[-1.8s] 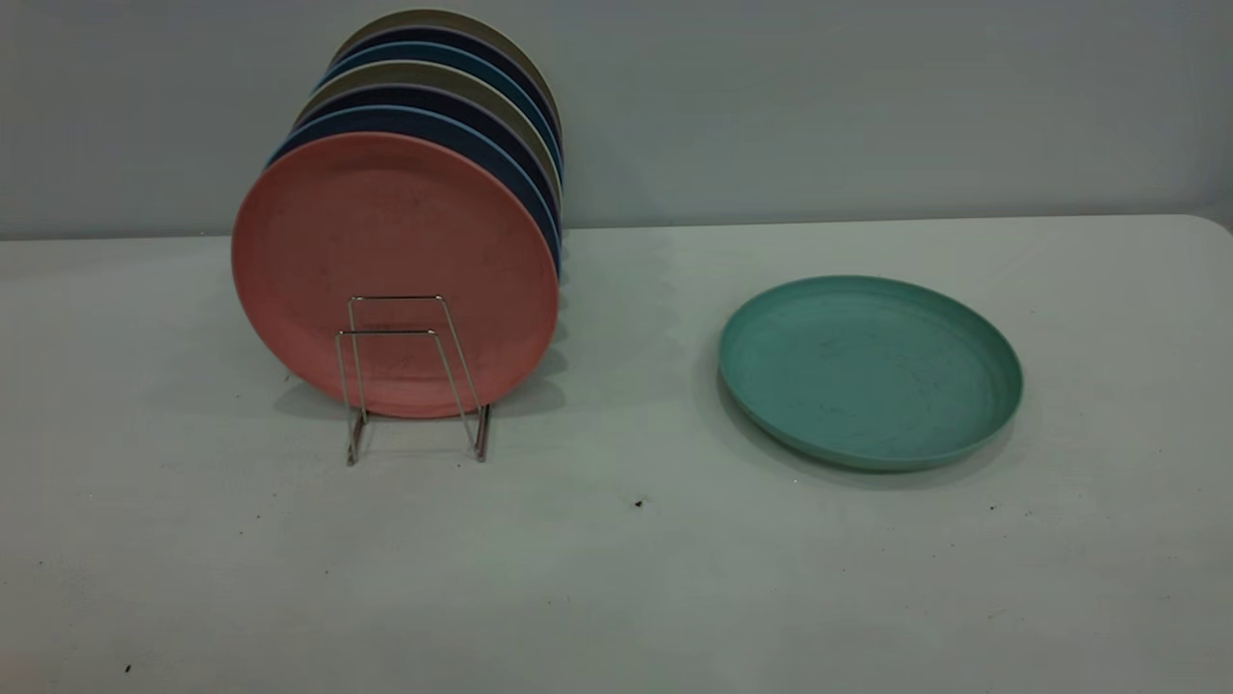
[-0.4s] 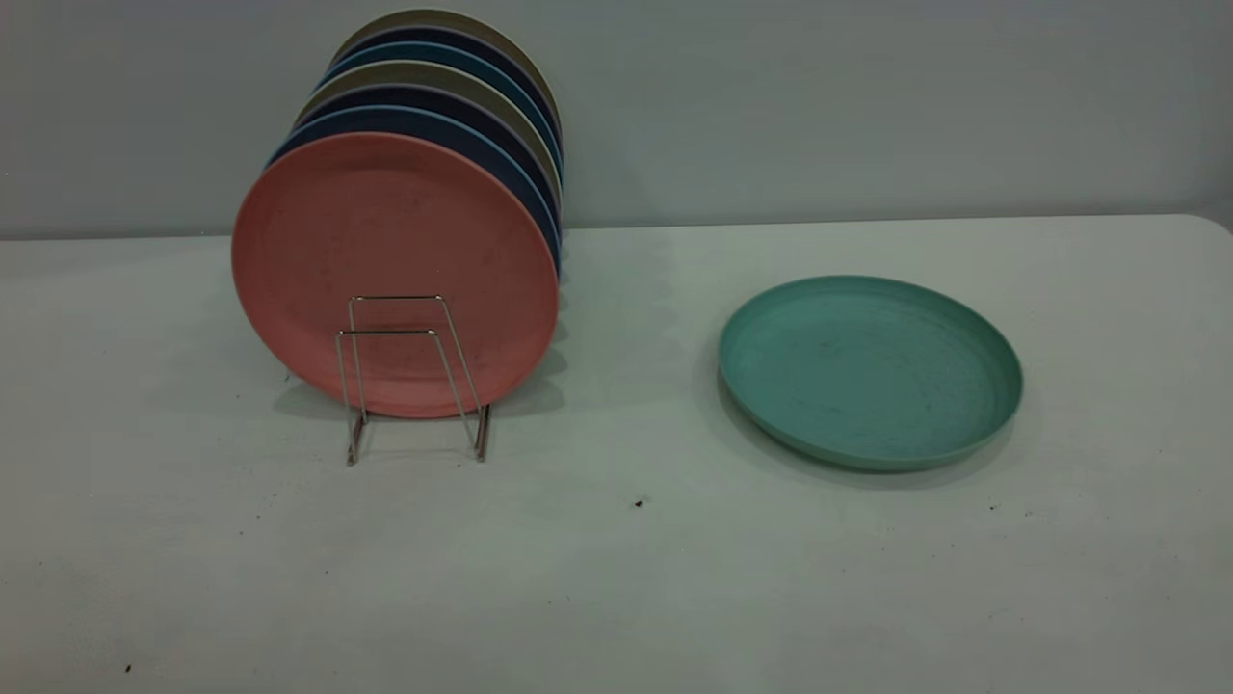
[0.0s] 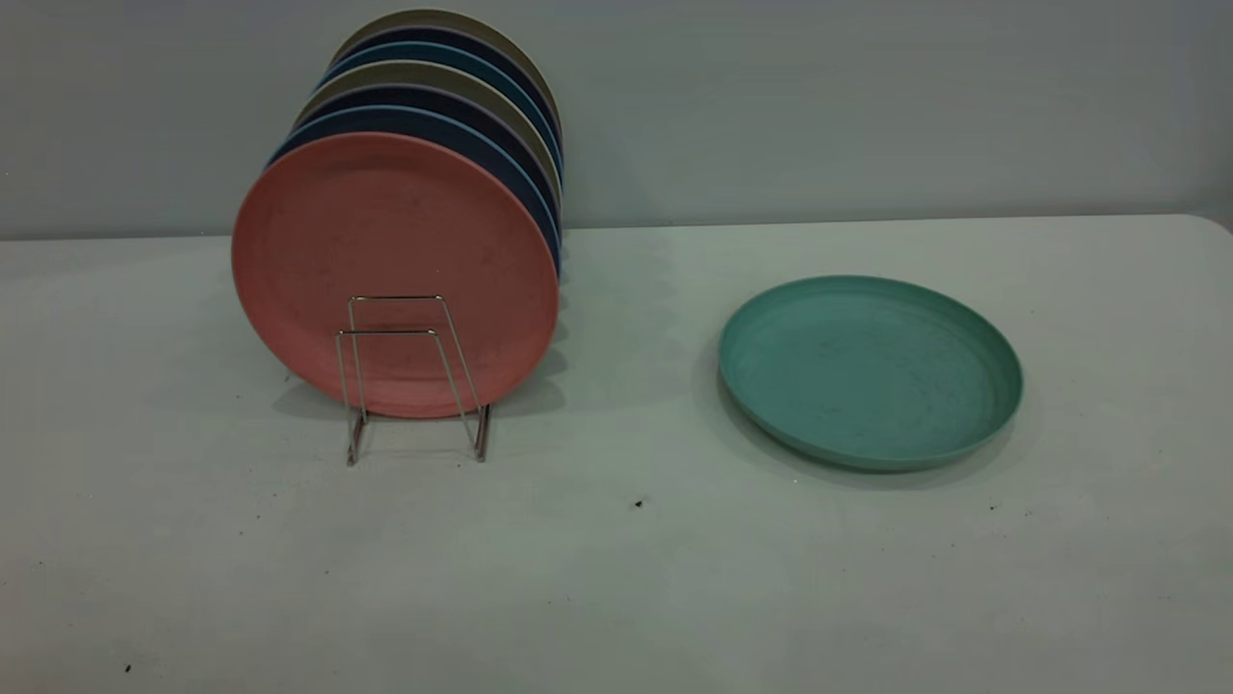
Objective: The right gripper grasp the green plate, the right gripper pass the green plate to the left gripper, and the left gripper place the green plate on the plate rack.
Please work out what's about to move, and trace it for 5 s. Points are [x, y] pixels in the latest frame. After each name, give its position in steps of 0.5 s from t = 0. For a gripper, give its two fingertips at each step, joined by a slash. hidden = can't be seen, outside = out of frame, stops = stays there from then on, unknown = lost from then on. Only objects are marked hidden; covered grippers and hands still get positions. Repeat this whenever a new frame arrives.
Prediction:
green plate: [871, 372] [871, 372] [871, 372] [871, 372] [871, 372] [874, 377] [876, 416] [657, 412] [460, 390] [368, 349] [331, 269]
robot's left gripper: outside outside outside [13, 123]/[78, 88] [8, 123]/[75, 91] [8, 122]/[75, 91] [93, 197]/[149, 158] [230, 343]/[276, 299] [255, 375]/[299, 331] [264, 320]/[272, 315] [244, 231]/[246, 239]
robot's right gripper: outside outside [1173, 222]/outside [1014, 298]/[1077, 312] [982, 376]/[1029, 394] [971, 389]/[993, 400] [1009, 373]/[1010, 373] [818, 325]/[819, 325] [583, 302]/[584, 302] [622, 284]/[662, 299] [882, 256]/[926, 285]

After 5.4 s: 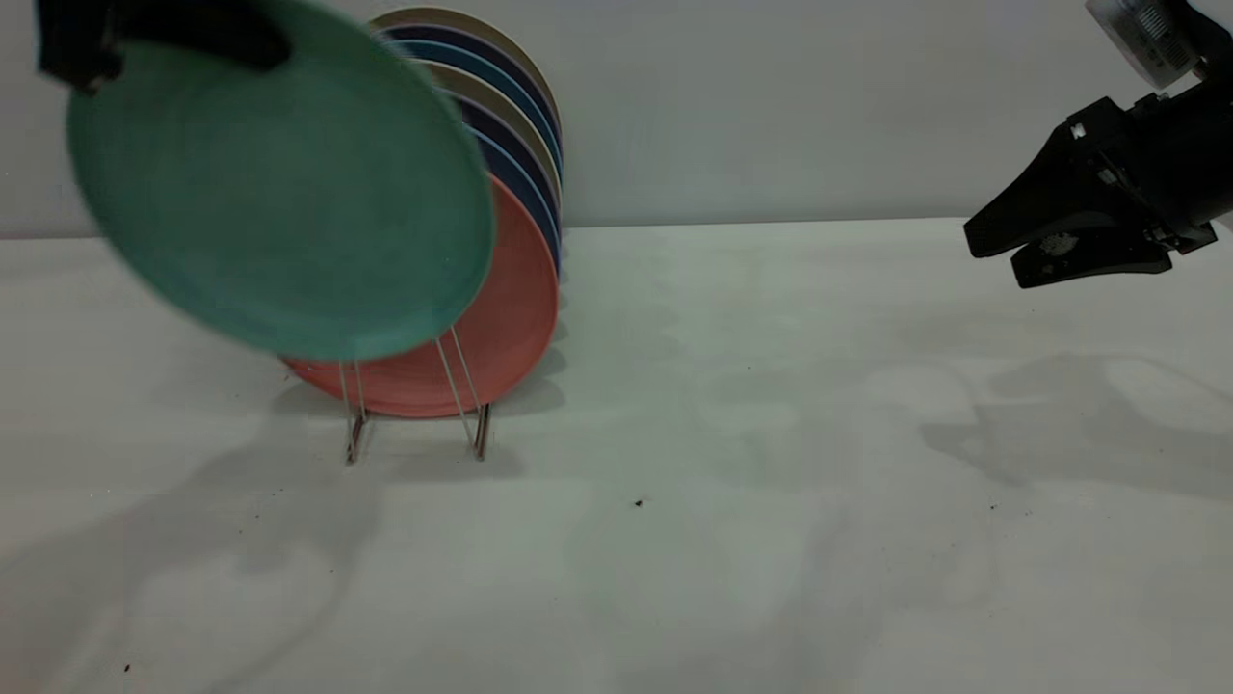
green plate: [281, 173] [316, 172] [350, 202] [372, 286] [378, 308] stops
robot's left gripper: [289, 37]/[288, 49] outside [362, 80]/[361, 93] [380, 169]/[378, 192] [377, 66]/[374, 136] [129, 27]/[193, 20] outside outside outside outside outside
robot's right gripper: [970, 247]/[1011, 276] [977, 256]/[1019, 281] [977, 257]/[1020, 282] [979, 260]/[1022, 286] [980, 262]/[1022, 287] [1058, 265]/[1119, 262] outside outside outside outside outside

